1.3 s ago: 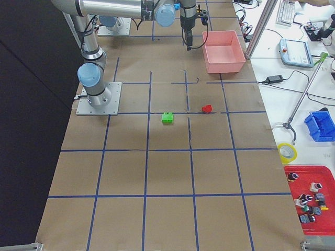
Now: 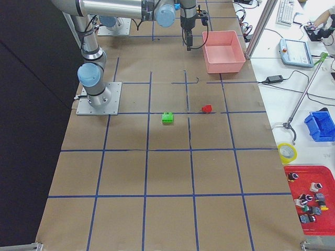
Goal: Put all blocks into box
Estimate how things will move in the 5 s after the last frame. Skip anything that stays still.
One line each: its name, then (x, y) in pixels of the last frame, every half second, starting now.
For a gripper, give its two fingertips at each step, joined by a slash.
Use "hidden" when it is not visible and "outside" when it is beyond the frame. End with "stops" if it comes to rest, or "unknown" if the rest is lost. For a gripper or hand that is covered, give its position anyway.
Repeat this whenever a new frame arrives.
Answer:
robot's left gripper: outside outside outside outside outside outside outside/(173, 2) (179, 2)/(173, 6) (179, 5)/(174, 9) stops
robot's right gripper: (187, 41)/(189, 51) (188, 47)/(191, 58) (185, 66)/(190, 77) (180, 87)/(184, 100) (174, 99)/(177, 112) (170, 107)/(173, 120) (166, 111)/(166, 123) stops

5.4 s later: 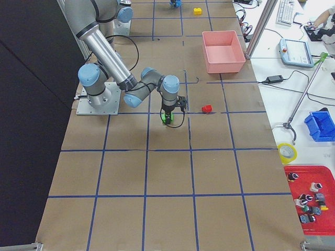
green block: (167, 118) (167, 118) (168, 118) (174, 115) (181, 111) (199, 98) (213, 82) (220, 67) (223, 52) (225, 37) (220, 50)
blue block: (175, 4) hidden hidden hidden (212, 7) (218, 20) hidden hidden hidden (220, 51) (220, 51)
robot's left gripper: (179, 5)/(176, 8) outside outside outside (215, 8)/(216, 11) (222, 26)/(225, 30) (224, 32)/(226, 36) (223, 14)/(227, 20) outside outside outside
robot's right gripper: (166, 112)/(167, 124) (166, 113)/(166, 124) (166, 114)/(167, 123) (170, 114)/(170, 122) (180, 109)/(180, 117) (198, 96)/(199, 105) (211, 80)/(213, 89) (221, 60)/(224, 69) (224, 40)/(225, 49) (224, 34)/(224, 42) (223, 31)/(224, 43)

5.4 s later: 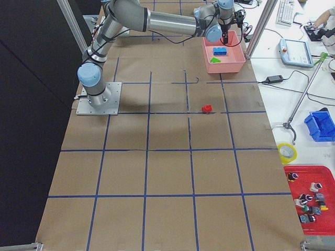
red block: (207, 109) (207, 109) (207, 109) (207, 109) (207, 109) (207, 109) (207, 109) (207, 109) (207, 108) (208, 105) (211, 93)
yellow block: hidden hidden hidden (197, 11) hidden hidden hidden hidden (221, 30) (220, 38) hidden
robot's left gripper: outside/(205, 2) (198, 6)/(200, 11) (197, 10)/(198, 15) (197, 11)/(198, 15) (197, 11)/(198, 15) (201, 3)/(202, 6) outside (219, 6)/(221, 10) (219, 30)/(222, 34) (219, 35)/(221, 40) (218, 16)/(222, 23)
robot's right gripper: (223, 32)/(225, 44) (220, 45)/(224, 56) (216, 66)/(221, 77) (208, 89)/(213, 100) (203, 99)/(206, 111) (203, 104)/(206, 115) (205, 104)/(208, 116) (207, 102)/(209, 114) (207, 105)/(209, 113) (208, 106)/(209, 111) (212, 100)/(213, 105)

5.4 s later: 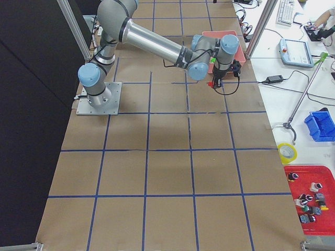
red block: (213, 84) (217, 56) (221, 54) (223, 58) (225, 61) (227, 62) stops
robot's left gripper: outside/(215, 4) outside outside outside stops
robot's right gripper: (214, 84)/(215, 89) (218, 56)/(218, 61) (225, 49)/(224, 53) (225, 46)/(224, 54) (223, 42)/(222, 54) (220, 43)/(221, 55) (205, 42)/(207, 54) (191, 34)/(193, 45) (181, 43)/(182, 54) (180, 38)/(180, 49) (179, 36)/(179, 46)

